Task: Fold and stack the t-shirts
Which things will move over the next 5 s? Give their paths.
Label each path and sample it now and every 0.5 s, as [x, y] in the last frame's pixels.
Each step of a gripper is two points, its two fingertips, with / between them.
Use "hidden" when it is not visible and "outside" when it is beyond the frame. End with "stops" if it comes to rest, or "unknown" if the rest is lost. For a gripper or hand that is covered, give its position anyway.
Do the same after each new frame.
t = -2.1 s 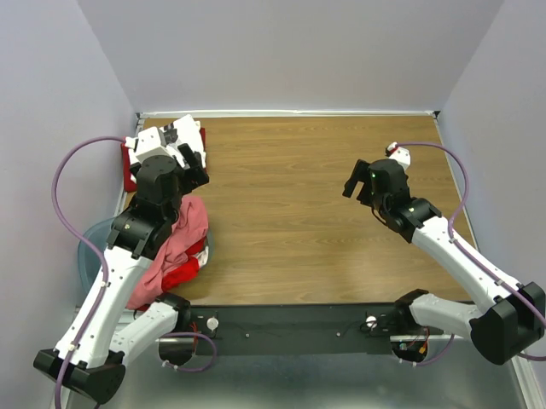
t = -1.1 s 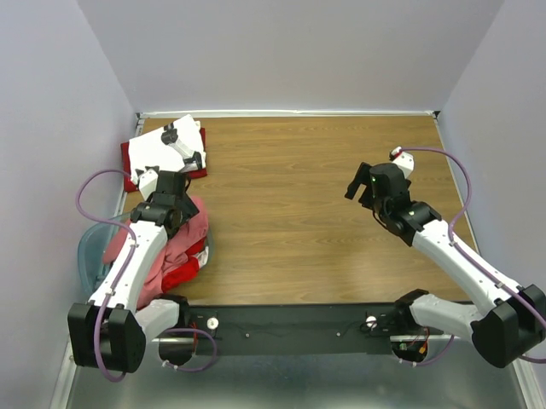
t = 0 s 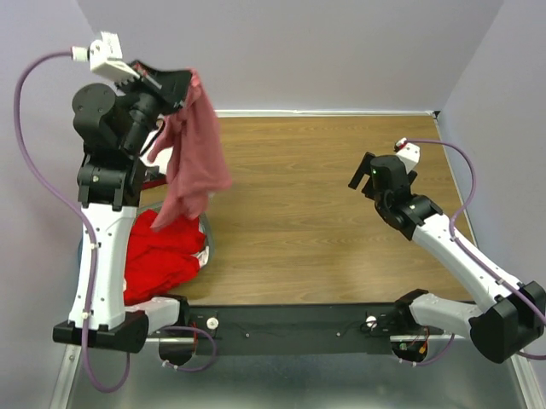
pink t-shirt: [192, 152] [286, 105] [304, 226] [304, 226] [304, 225] [306, 213] [318, 165] [329, 157] [329, 189] stops
robot's left gripper: [189, 69]/[189, 69] [246, 42]/[247, 43] [246, 211]/[268, 207] [259, 216]/[281, 217] [262, 227]/[273, 229] [272, 201]/[272, 201] [267, 125]/[267, 125] [268, 94]/[268, 94] [260, 142]/[281, 147] [238, 200]/[259, 201] [238, 199]/[258, 200]
robot's right gripper: [357, 175]/[384, 186] [371, 167]/[398, 181] [360, 177]/[387, 188] [351, 201]/[375, 211] [345, 203]/[363, 211] [352, 193]/[352, 193] [393, 144]/[393, 144] [422, 119]/[422, 119] [386, 156]/[412, 168] [369, 193]/[392, 205] [364, 207]/[386, 220]

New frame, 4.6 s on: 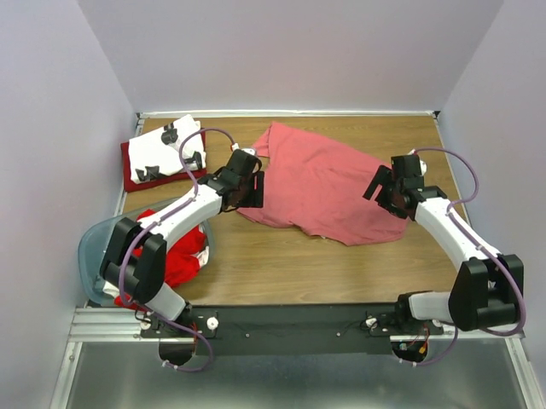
pink t-shirt: [327, 187] [327, 187] [327, 187] [327, 187] [334, 185] [341, 183] stops
robot's left gripper: [239, 201]/[260, 202] [239, 200]/[256, 201] [235, 202]/[250, 202] [249, 207]/[249, 207] [280, 218]/[280, 218] [325, 203]/[340, 208] [251, 208]/[268, 207] [245, 211]/[261, 210] [244, 214]/[260, 213] [242, 217]/[258, 216] [242, 212]/[257, 210]
robot's right gripper: [367, 196]/[390, 209] [364, 207]/[386, 220] [363, 211]/[385, 225] [363, 218]/[386, 232] [372, 192]/[394, 205] [365, 160]/[386, 171] [352, 205]/[371, 213] [354, 223]/[367, 230] [355, 226]/[366, 232] [360, 227]/[362, 228] [362, 227]/[362, 227]

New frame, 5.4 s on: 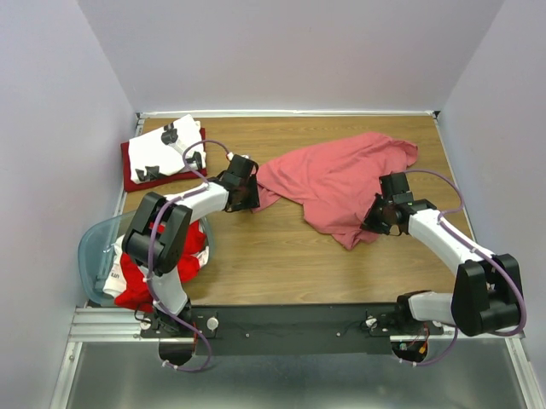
pink t-shirt: [341, 182] [340, 180] [337, 176] [323, 160] [324, 132] [331, 134] [340, 158] [345, 131] [355, 107] [348, 147] [340, 193]
robot's left gripper: [247, 206]/[257, 205] [253, 202]/[253, 202] [224, 166]/[224, 166] [199, 122]/[199, 122] [154, 54]/[154, 54] [139, 47]/[139, 47] [217, 61]/[217, 61] [215, 57]/[215, 57] [174, 59]/[174, 59] [188, 50]/[188, 50] [232, 75]/[247, 77]
robot's right gripper: [363, 226]/[363, 226] [364, 225]/[364, 225] [386, 176]/[386, 176] [423, 105]/[423, 105] [479, 41]/[479, 41] outside [501, 34]/[501, 34] [504, 30]/[504, 30] outside outside [462, 67]/[462, 67]

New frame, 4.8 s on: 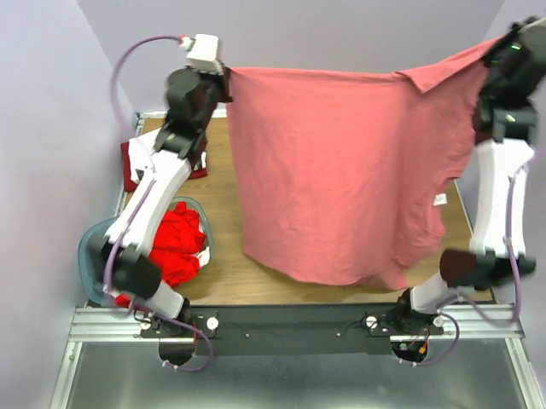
pink t-shirt: [346, 170] [338, 207] [340, 210] [340, 210] [340, 209] [341, 182] stops
robot's left gripper: [226, 67]/[226, 67] [233, 84]/[259, 85] [249, 153]/[274, 154] [268, 194]/[290, 194] [267, 190]/[288, 190] [269, 166]/[289, 166] [270, 147]/[291, 148] [259, 174]/[281, 176] [256, 182]/[278, 183] stops
robot's right gripper: [509, 37]/[509, 37] [415, 92]/[438, 105] [403, 131]/[427, 144] [386, 182]/[409, 196] [380, 186]/[400, 201] [379, 159]/[399, 172] [384, 152]/[406, 165] [368, 221]/[391, 235] [374, 247]/[395, 264] [379, 254]/[390, 263] [383, 253]/[383, 253]

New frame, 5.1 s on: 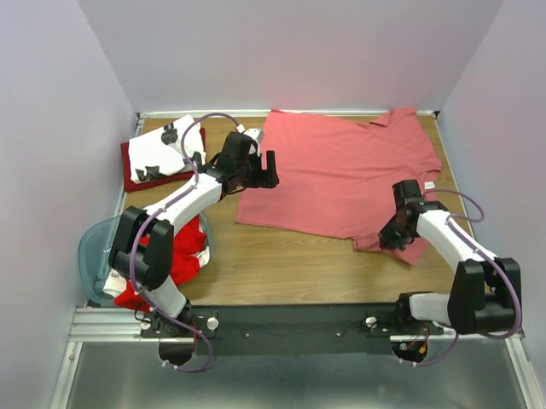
robot's left gripper: [256, 180]/[278, 181] [254, 177]/[276, 179] [254, 177]/[276, 180] [253, 178]/[275, 180] [250, 185]/[272, 186] [241, 197]/[262, 198] [223, 212]/[241, 210] [228, 220]/[242, 219] [238, 221]/[238, 221] [233, 212]/[233, 212] [224, 209]/[224, 209]
robot's right gripper: [383, 246]/[383, 246] [383, 201]/[383, 201] [378, 188]/[393, 196] [379, 220]/[395, 230] [383, 217]/[393, 223] [387, 216]/[387, 216] [385, 204]/[385, 204] [387, 200]/[387, 200] [386, 206]/[386, 206] [395, 218]/[395, 218] [389, 231]/[389, 231]

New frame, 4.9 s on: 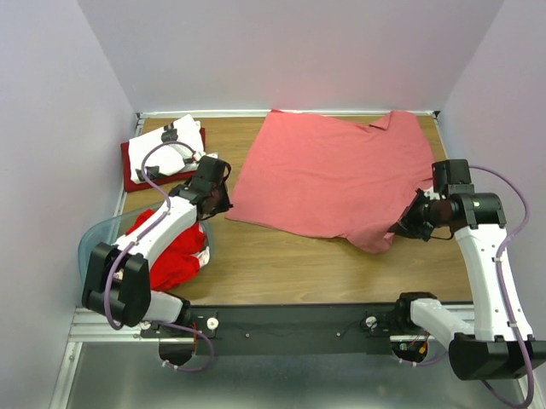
robot's left gripper: [226, 206]/[226, 206] [226, 213]/[226, 213] [223, 212]/[231, 211] [225, 217]/[234, 216] [230, 214]/[230, 214] [225, 219]/[225, 219] [237, 202]/[237, 202] [245, 182]/[245, 182] [242, 174]/[242, 174] [247, 164]/[247, 164] [245, 157]/[245, 157]
robot's right gripper: [391, 230]/[391, 230] [388, 231]/[388, 231] [387, 229]/[387, 229] [386, 226]/[386, 226] [386, 228]/[386, 228] [390, 231]/[390, 231] [385, 230]/[385, 230] [388, 217]/[388, 217] [407, 208]/[407, 208] [410, 202]/[410, 202] [413, 192]/[413, 192]

